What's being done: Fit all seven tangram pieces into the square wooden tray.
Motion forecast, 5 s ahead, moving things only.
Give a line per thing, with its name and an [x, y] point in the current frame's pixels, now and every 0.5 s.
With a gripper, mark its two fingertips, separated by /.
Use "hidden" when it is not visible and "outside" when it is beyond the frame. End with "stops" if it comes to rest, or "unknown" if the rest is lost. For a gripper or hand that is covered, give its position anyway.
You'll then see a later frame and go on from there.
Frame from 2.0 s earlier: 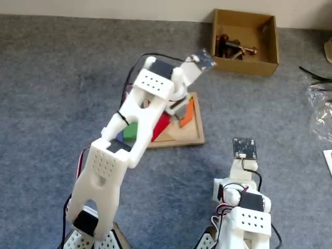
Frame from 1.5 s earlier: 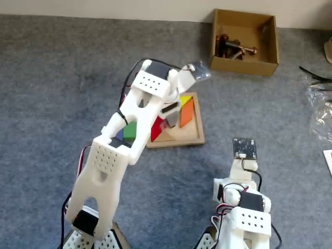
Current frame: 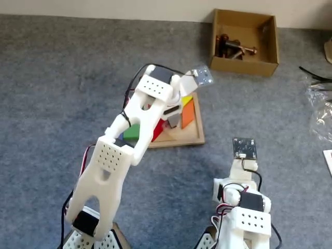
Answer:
left gripper: [164, 123]/[171, 128] [166, 124]/[173, 131] [174, 127]/[178, 135] [178, 128]/[181, 137] [175, 118]/[182, 126] [175, 118]/[182, 126] [174, 120]/[184, 129] [173, 126]/[188, 139] [174, 127]/[190, 142] [176, 129]/[192, 144] [176, 129]/[193, 145]

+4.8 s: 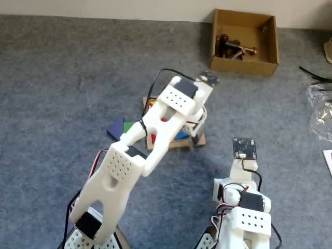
small light blue triangle: [182, 133] [179, 131] [176, 129] [175, 128] [175, 128] [174, 128] [173, 128] [172, 128] [173, 129] [174, 131] [176, 132]
left gripper: [176, 130]/[193, 146] [175, 128]/[193, 143] [174, 126]/[192, 141] [174, 126]/[192, 140] [173, 126]/[191, 141] [171, 124]/[188, 139] [168, 121]/[186, 136] [167, 121]/[185, 136] [169, 124]/[184, 140] [172, 128]/[182, 142] [174, 130]/[180, 140]

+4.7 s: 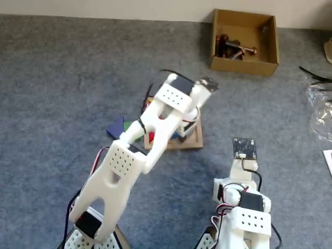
small light blue triangle: [175, 132] [176, 131] hidden hidden hidden [182, 120] stops
left gripper: [173, 129]/[181, 142] [174, 130]/[180, 139] [171, 126]/[176, 133] [169, 119]/[175, 125] [170, 112]/[176, 117] [170, 106]/[177, 109] [170, 112]/[177, 117] [172, 119]/[179, 125] stops

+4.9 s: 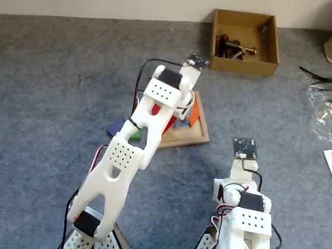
small light blue triangle: [182, 121] [182, 122] [182, 122] [180, 125] [179, 128] [177, 131] [178, 129] [177, 127] [174, 126] [172, 124] hidden
left gripper: [173, 120]/[179, 126] [173, 120]/[181, 126] [172, 121]/[182, 126] [173, 123]/[182, 130] [173, 125]/[181, 134] [174, 127]/[181, 138] [174, 126]/[182, 135] [174, 125]/[182, 132] [171, 124]/[179, 131] [170, 123]/[177, 129] [169, 122]/[175, 127]

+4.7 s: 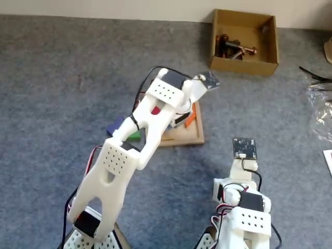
small light blue triangle: [172, 123] hidden hidden hidden hidden hidden [178, 134] [178, 134] [178, 134] hidden hidden
left gripper: [169, 122]/[175, 128] [169, 122]/[175, 127] [177, 128]/[182, 133] [182, 130]/[187, 136] [185, 126]/[191, 131] [182, 114]/[188, 119] [167, 110]/[173, 114] [167, 119]/[172, 124] [175, 129]/[180, 133] [176, 132]/[182, 136] [180, 132]/[186, 136]

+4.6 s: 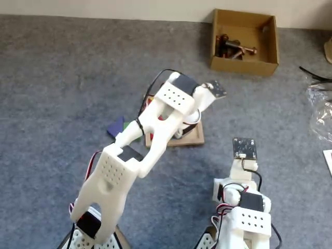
left gripper: [176, 133]/[182, 136] [181, 132]/[187, 136] [186, 132]/[192, 136] [187, 132]/[193, 136] [185, 131]/[191, 135] [183, 131]/[189, 134] [178, 126]/[183, 130] [178, 126]/[183, 130] [190, 134]/[196, 138] [194, 136]/[200, 140] [194, 136]/[200, 140]

